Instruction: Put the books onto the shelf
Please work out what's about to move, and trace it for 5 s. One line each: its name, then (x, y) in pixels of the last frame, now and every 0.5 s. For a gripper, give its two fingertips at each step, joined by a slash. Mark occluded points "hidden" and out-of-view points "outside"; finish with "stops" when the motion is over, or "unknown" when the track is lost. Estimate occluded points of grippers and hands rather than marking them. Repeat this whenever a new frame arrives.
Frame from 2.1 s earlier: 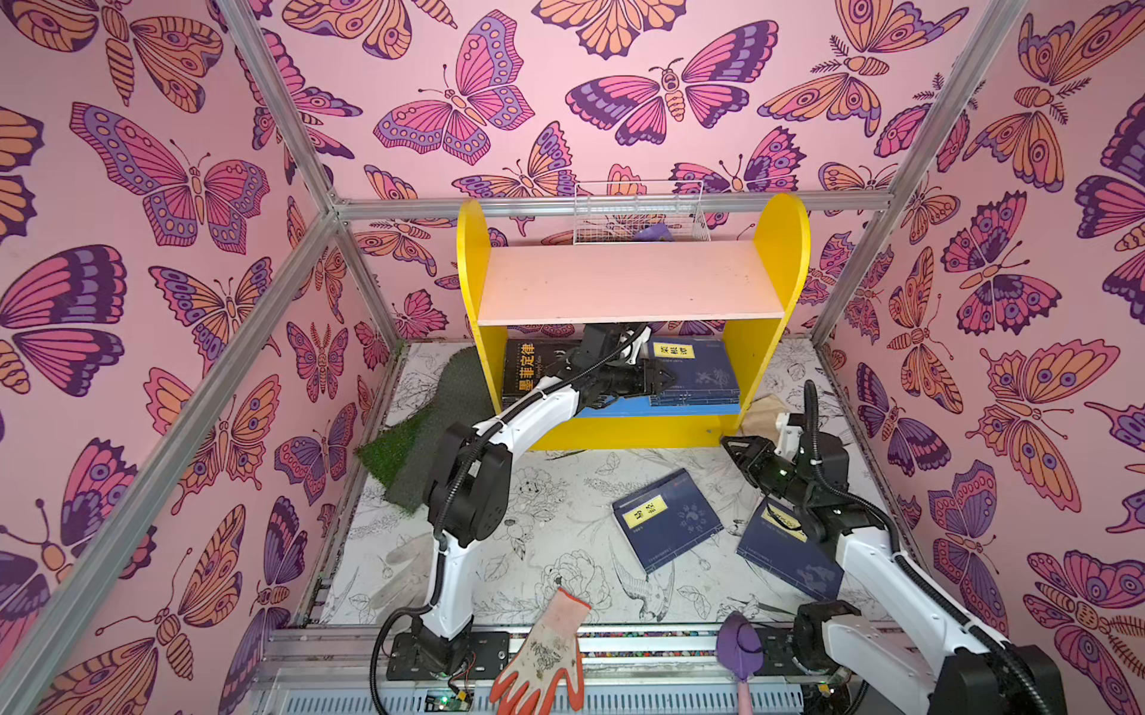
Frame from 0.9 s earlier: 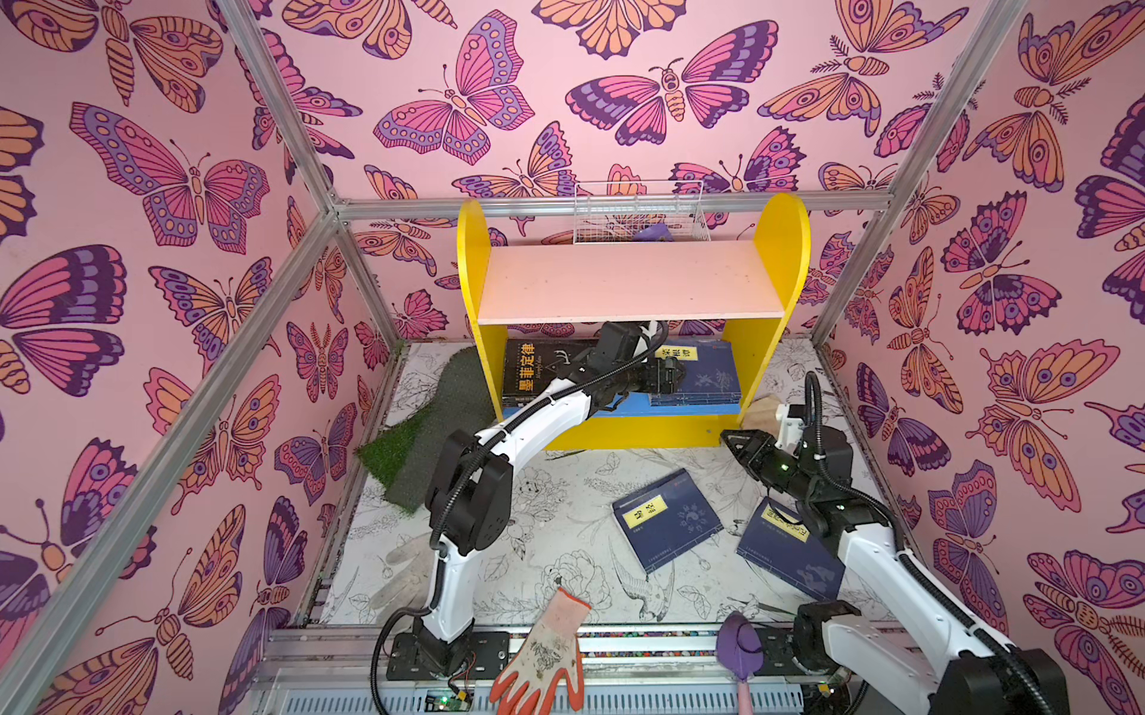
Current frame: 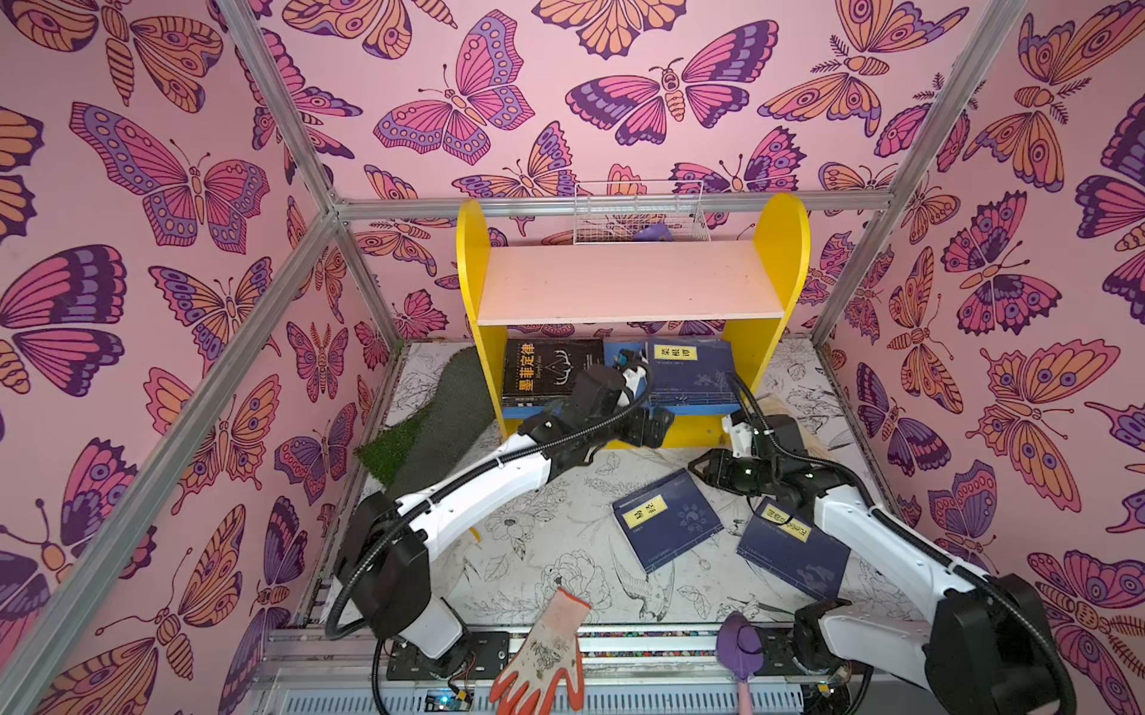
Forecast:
navy book with short yellow label: (667, 518) (667, 518) (671, 517) (680, 512) (678, 506) (680, 502) (685, 509) (684, 508) (680, 489) (670, 469) (653, 448)
left gripper: (671, 422)/(664, 442) (628, 549)/(619, 567) (637, 538)/(628, 556) (640, 528)/(631, 544) (639, 518)/(630, 534) (637, 508)/(628, 524) (639, 504)/(632, 522) (637, 504)/(630, 522) (632, 498)/(625, 515) (605, 477)/(602, 492) (607, 464)/(603, 476)
right gripper: (689, 465)/(694, 475) (692, 488)/(691, 500) (691, 486)/(689, 499) (711, 483)/(707, 498) (707, 479)/(703, 493) (689, 467)/(692, 477) (716, 479)/(710, 492) (712, 487)/(706, 499) (705, 476)/(702, 488) (695, 459)/(696, 467) (681, 439)/(686, 447)

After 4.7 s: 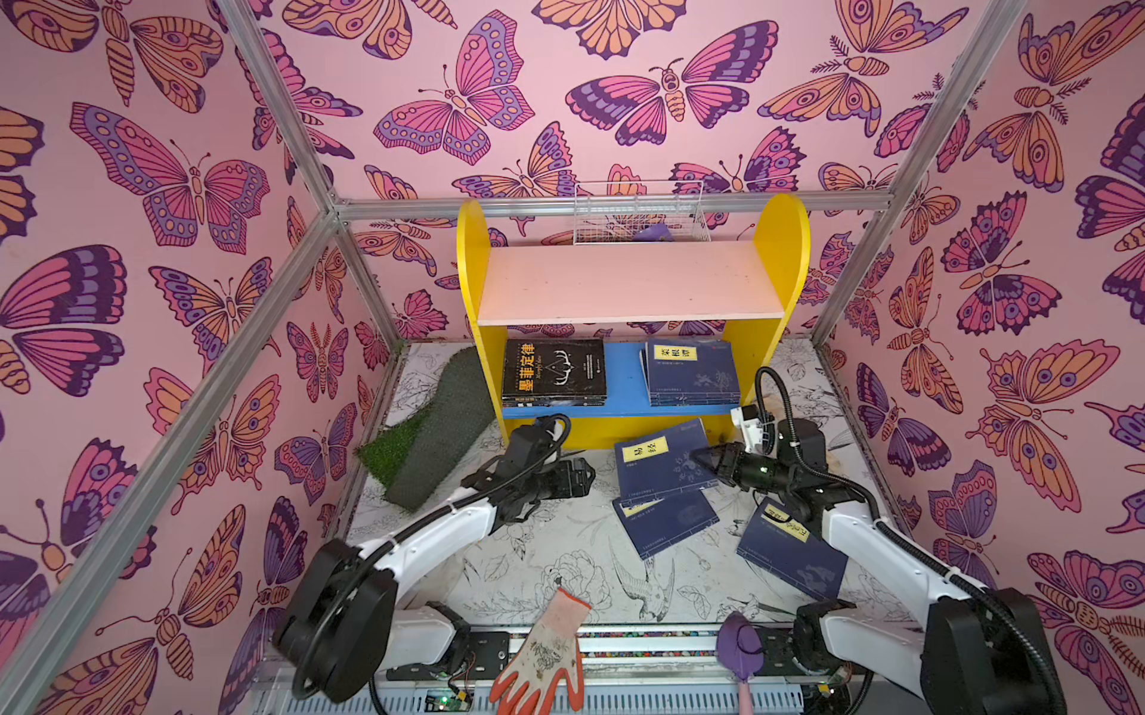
navy book with short yellow label: (666, 461) (650, 443) (653, 443) (659, 431) (661, 393) (683, 374) (691, 365) stops
left gripper: (594, 468)/(592, 483) (612, 463)/(607, 473) (614, 460)/(609, 468) (622, 449)/(617, 457) (623, 411)/(618, 418) (644, 383)/(639, 390) (657, 374)/(651, 381) (665, 373)/(660, 384) (673, 372)/(669, 387) (679, 373)/(676, 389) (685, 377)/(681, 393)
right gripper: (691, 452)/(694, 459) (678, 434)/(683, 443) (679, 434)/(685, 443) (693, 436)/(700, 449) (724, 459)/(730, 475) stops

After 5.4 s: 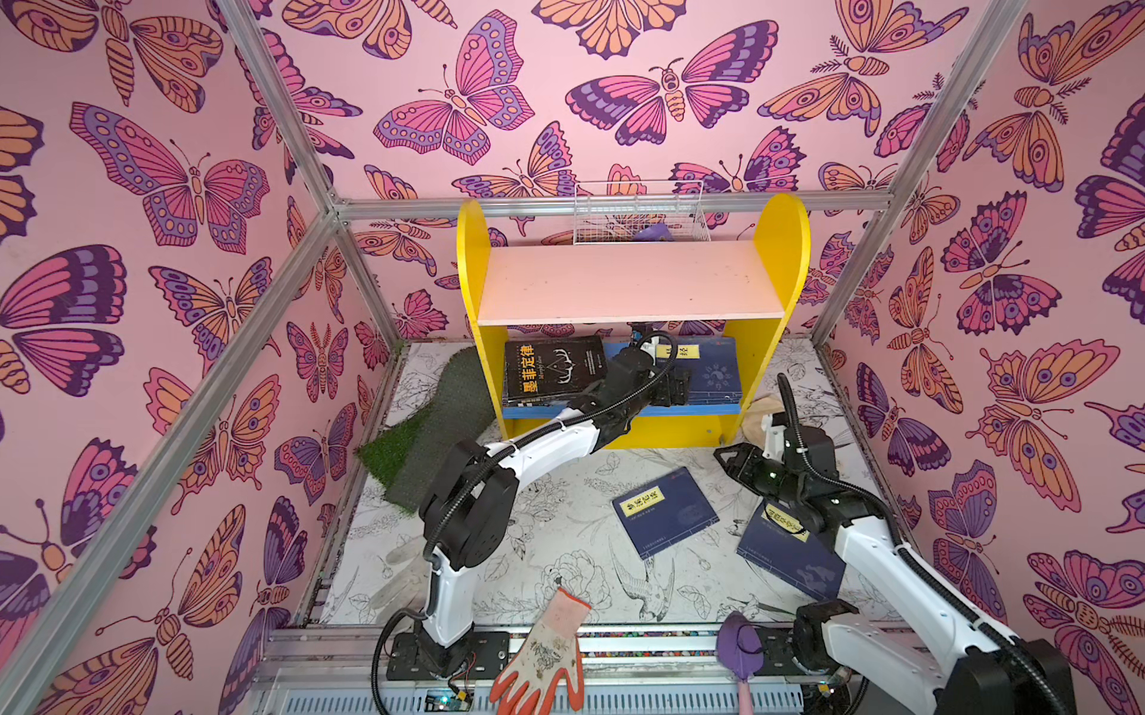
navy book with medium yellow label: (666, 513) (666, 513) (666, 513) (666, 513) (666, 513) (666, 513) (664, 513) (660, 513) (649, 511) (637, 503) (631, 497)
left gripper: (689, 383)/(685, 399) (666, 416)/(663, 434) (644, 449)/(641, 470) (612, 489)/(609, 508) (610, 492)/(607, 511) (613, 500)/(609, 519) (623, 516)/(618, 535) (638, 531)/(629, 549) (636, 523)/(627, 541) (630, 513)/(621, 532) (605, 500)/(600, 519)
right gripper: (714, 450)/(721, 465) (707, 429)/(711, 443) (699, 408)/(701, 422) (697, 403)/(699, 417) (699, 399)/(701, 414) (702, 424)/(703, 439) (700, 462)/(698, 477) (687, 488)/(683, 502) (680, 486)/(676, 500) (677, 476)/(674, 488) (668, 472)/(670, 482)

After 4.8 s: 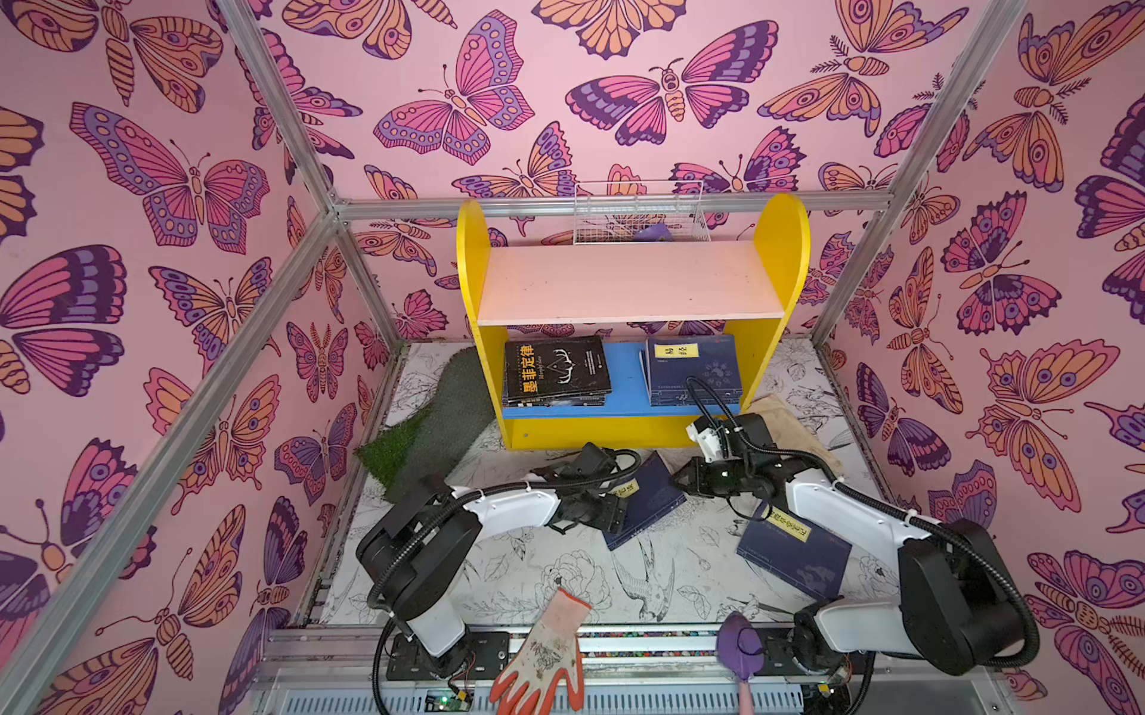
navy book with medium yellow label: (633, 499) (628, 493) (621, 449) (620, 436) (624, 429) (641, 372) (685, 365) stops
left gripper: (624, 511)/(615, 531) (576, 484)/(576, 500) (581, 481)/(576, 502) (592, 463)/(585, 479) (592, 454)/(583, 470) (614, 390)/(607, 402) (658, 377)/(651, 388) (667, 370)/(662, 379) stops
right gripper: (673, 474)/(673, 484) (662, 470)/(666, 477) (660, 431)/(667, 442) (660, 422)/(674, 436) (667, 416)/(685, 436) (732, 431)/(735, 452) (732, 447)/(735, 465) stops

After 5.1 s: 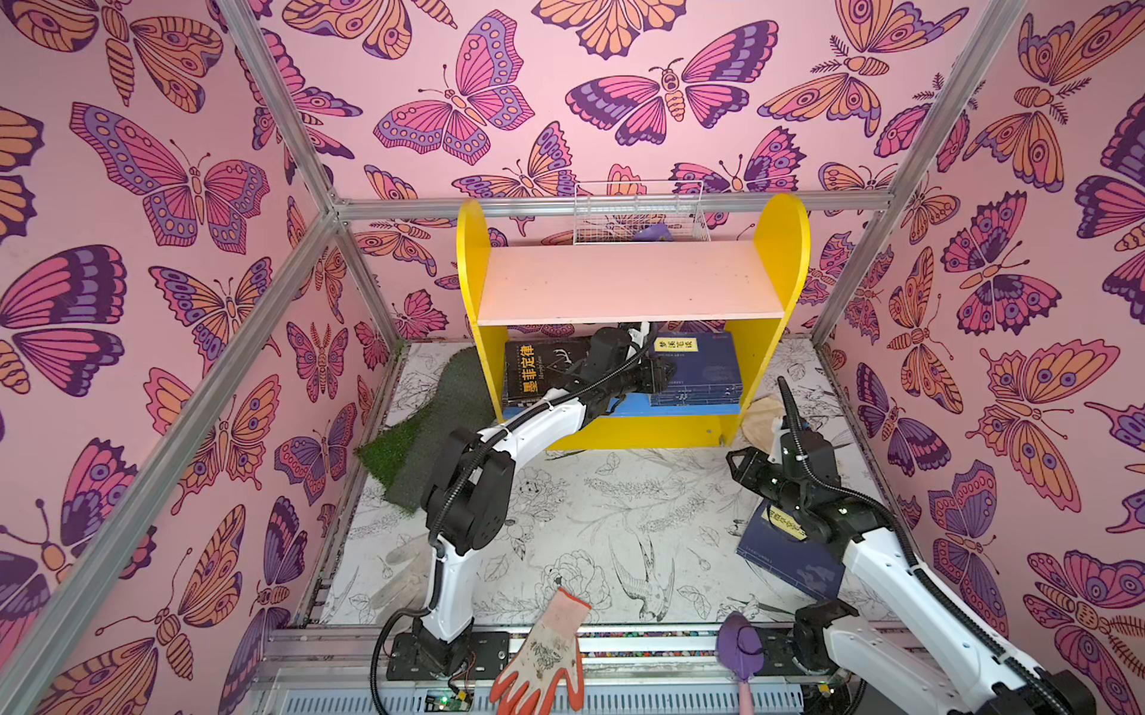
navy book with long yellow label: (794, 547) (794, 547) (794, 547) (787, 540) (767, 522) (699, 495) (694, 492) (689, 481) (673, 472) (649, 452) (642, 452)
left gripper: (675, 366)/(671, 383) (676, 370)/(673, 386) (675, 404)/(673, 424) (687, 461)/(674, 484) (691, 477)/(678, 497) (685, 483)/(675, 502) (671, 483)/(662, 502) (663, 477)/(654, 497) (641, 472)/(637, 492) (599, 454)/(592, 465) (610, 459)/(605, 468)
right gripper: (726, 452)/(733, 472) (728, 452)/(733, 472) (791, 495)/(798, 509) (791, 517)/(797, 531) (778, 500)/(782, 513) (723, 481)/(725, 495) (721, 475)/(721, 490) (717, 473)/(720, 484) (698, 468)/(703, 477) (678, 445)/(683, 454) (669, 445)/(676, 454)

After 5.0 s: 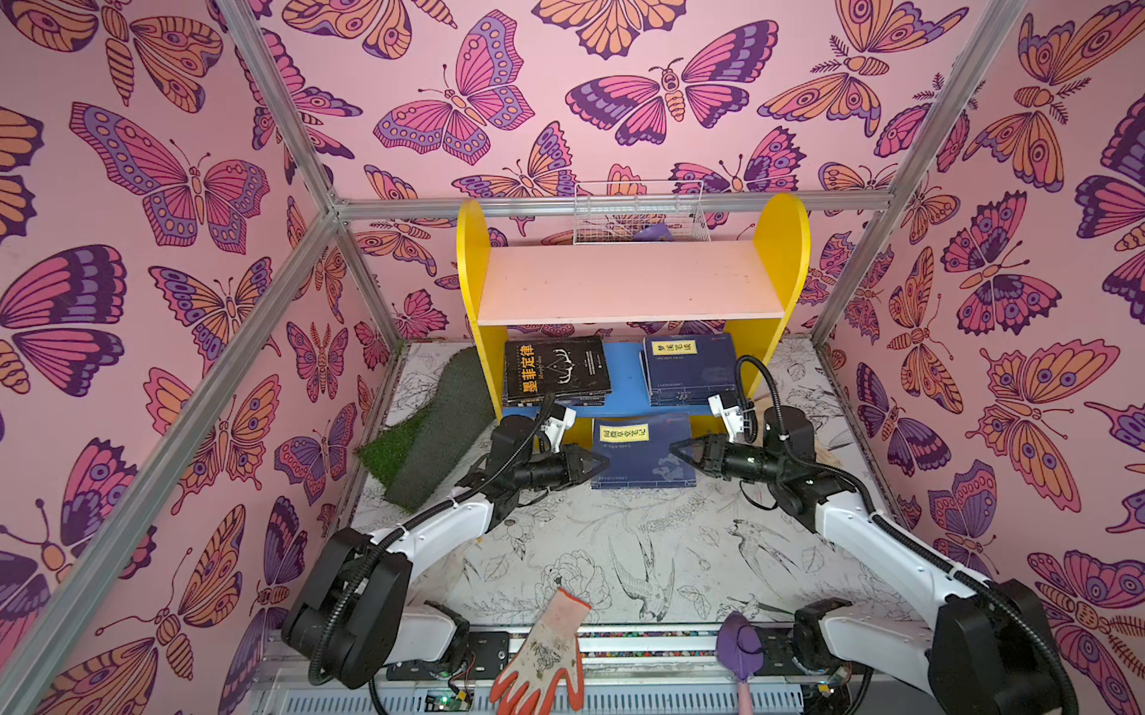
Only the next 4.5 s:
navy book with long yellow label: (642, 452) (642, 438) (642, 425) (642, 421) (646, 405) (664, 367) (682, 353) (691, 354) stops
left gripper: (610, 459)/(605, 468) (608, 447)/(601, 456) (610, 438)/(603, 449) (594, 434)/(588, 448) (607, 418)/(600, 430) (626, 377)/(619, 388) (647, 360)/(640, 371) (659, 358)/(652, 369) (662, 360)/(654, 371) (675, 357)/(666, 370)
right gripper: (669, 445)/(676, 454) (691, 433)/(698, 447) (680, 427)/(687, 438) (680, 423)/(688, 434) (687, 422)/(696, 435) (715, 426)/(723, 440) (721, 439)/(727, 450) (716, 448)/(721, 457) stops

